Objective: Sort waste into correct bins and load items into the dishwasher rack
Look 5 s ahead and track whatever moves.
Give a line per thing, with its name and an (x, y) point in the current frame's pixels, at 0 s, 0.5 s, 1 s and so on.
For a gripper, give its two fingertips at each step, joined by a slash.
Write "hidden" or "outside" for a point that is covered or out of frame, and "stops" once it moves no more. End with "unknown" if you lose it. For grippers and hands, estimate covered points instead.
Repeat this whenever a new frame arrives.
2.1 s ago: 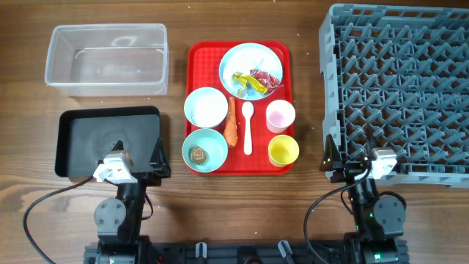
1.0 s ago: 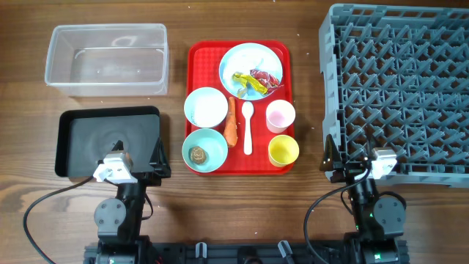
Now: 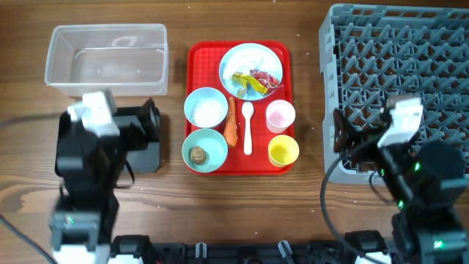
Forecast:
crumpled white napkin: (243, 63) (244, 62) (245, 61) (221, 38) (170, 36) (125, 70) (116, 76) stops
yellow foil wrapper: (248, 83) (250, 83) (252, 84) (251, 84) (249, 83) (249, 83) (249, 83) (249, 85) (239, 85) (156, 50) (122, 69)
red foil wrapper: (265, 79) (268, 78) (270, 78) (269, 78) (266, 78) (266, 78) (266, 78) (267, 78) (265, 78) (254, 87) (252, 89)
robot's left gripper: (109, 104)/(151, 99) (147, 37)/(185, 39) (245, 67)/(258, 72) (235, 46)/(235, 46) (120, 39)/(120, 39) (143, 38)/(179, 39) (225, 43)/(253, 61) (249, 75)/(262, 85) (247, 75)/(247, 75) (134, 25)/(135, 25) (120, 43)/(153, 37)
robot's right gripper: (335, 109)/(381, 100) (320, 102)/(361, 94) (318, 116)/(357, 110) (315, 115)/(353, 110) (315, 111)/(354, 106) stops

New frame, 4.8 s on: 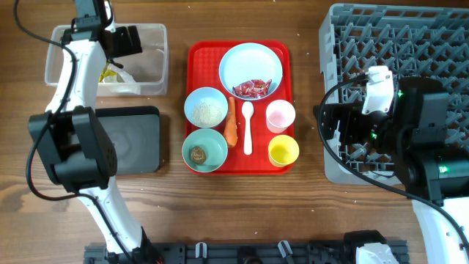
yellow foil wrapper: (111, 72) (138, 63) (145, 61) (148, 59) (149, 59) (149, 59) (149, 59) (149, 59) (149, 59) (149, 59) hidden
red foil wrapper: (252, 89) (252, 89) (253, 87) (255, 85) hidden hidden hidden hidden hidden (116, 59) (113, 57)
robot's left gripper: (105, 48)/(138, 42) (182, 20)/(217, 27) (233, 69)/(258, 83) (252, 86)/(254, 88) (249, 77)/(249, 77) (167, 22)/(171, 22) (233, 71)/(256, 81) (234, 77)/(241, 80) (229, 51)/(229, 51) (107, 51)/(140, 46) (143, 45)/(180, 47)

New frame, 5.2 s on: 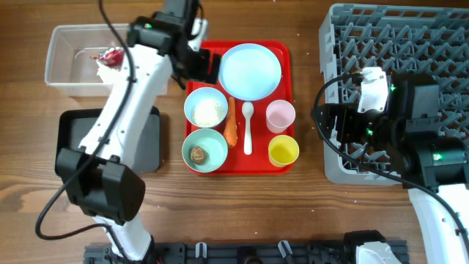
light blue bowl: (206, 107) (206, 107) hidden hidden (197, 109) (164, 120) (132, 132) (113, 134) (103, 131) (98, 123) (98, 122)
white rice: (207, 112) (207, 112) hidden hidden hidden hidden hidden hidden (100, 152) stops
robot's left gripper: (179, 68)/(215, 75) (215, 106)/(240, 111) (219, 119)/(227, 121) (226, 115)/(226, 115) (223, 104)/(223, 104) (167, 94)/(168, 94) (136, 122)/(136, 122) (108, 117)/(108, 117) (104, 124)/(104, 123) (91, 120)/(91, 120) (90, 119)/(90, 119)

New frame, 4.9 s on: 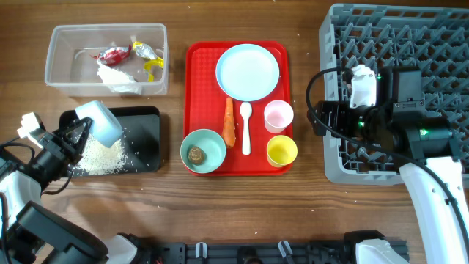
light blue bowl: (100, 123) (93, 117) (100, 111) (185, 64) (196, 86) (201, 98) (204, 103) stops
mint green bowl: (203, 151) (203, 151) (203, 151) (203, 151) (203, 151) (203, 151) (203, 151) hidden hidden hidden (123, 114)
brown round food scrap: (196, 155) (196, 155) (196, 155) (196, 155) (196, 155) (196, 155) (196, 155) hidden hidden hidden (116, 125)
robot's left gripper: (90, 119)/(90, 119) (85, 115)/(85, 115) (91, 109)/(91, 109) (191, 61)/(191, 61) (217, 97)/(217, 97) (221, 105)/(223, 106) (210, 108)/(238, 121) (212, 163)/(228, 170) (225, 153)/(225, 153) (164, 111)/(165, 111) (131, 104)/(131, 104)

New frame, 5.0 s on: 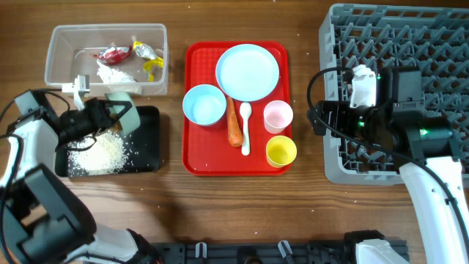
mint green bowl: (123, 114) (136, 110) (168, 126) (201, 141) (208, 144) (208, 144) (206, 147) (202, 151) stops
brown round food scrap: (116, 125) (102, 131) (102, 131) (102, 131) (102, 131) (102, 131) (102, 131) (102, 131) (102, 131) (102, 131) hidden
orange carrot: (233, 122) (233, 122) (233, 122) (233, 122) (234, 122) (234, 122) (233, 123) (230, 124) (224, 119) (189, 116) (134, 135)
robot's left gripper: (131, 104)/(131, 104) (139, 103)/(139, 103) (223, 137)/(223, 137) (221, 156)/(227, 161) (234, 117)/(259, 127) (224, 118)/(245, 117) (223, 123)/(241, 121) (228, 126)/(234, 126) (231, 112)/(236, 112) (180, 113)/(186, 112) (122, 138)/(127, 135)

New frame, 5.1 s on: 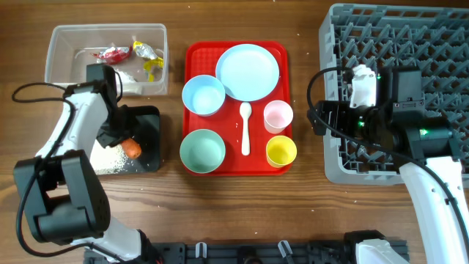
pink cup: (278, 117) (278, 117) (278, 117) (278, 117) (278, 117) (278, 117) (276, 117) (273, 110) (271, 97) (269, 89) (267, 81)
robot's left gripper: (123, 140)/(128, 137) (119, 143)/(134, 133) (113, 118)/(137, 105) (190, 93)/(219, 92) (197, 97)/(225, 97) (245, 96)/(269, 101) (263, 105)/(273, 108) (266, 112)/(266, 112) (239, 80)/(239, 80) (242, 83)/(242, 83) (255, 85)/(255, 85)
robot's right gripper: (309, 114)/(344, 114) (309, 114)/(344, 114) (306, 105)/(341, 104) (305, 97)/(339, 96) (294, 102)/(319, 106) (287, 103)/(312, 107) (293, 102)/(318, 107) (293, 102)/(318, 108) (285, 97)/(308, 99) (274, 96)/(277, 82) (266, 97)/(267, 84)

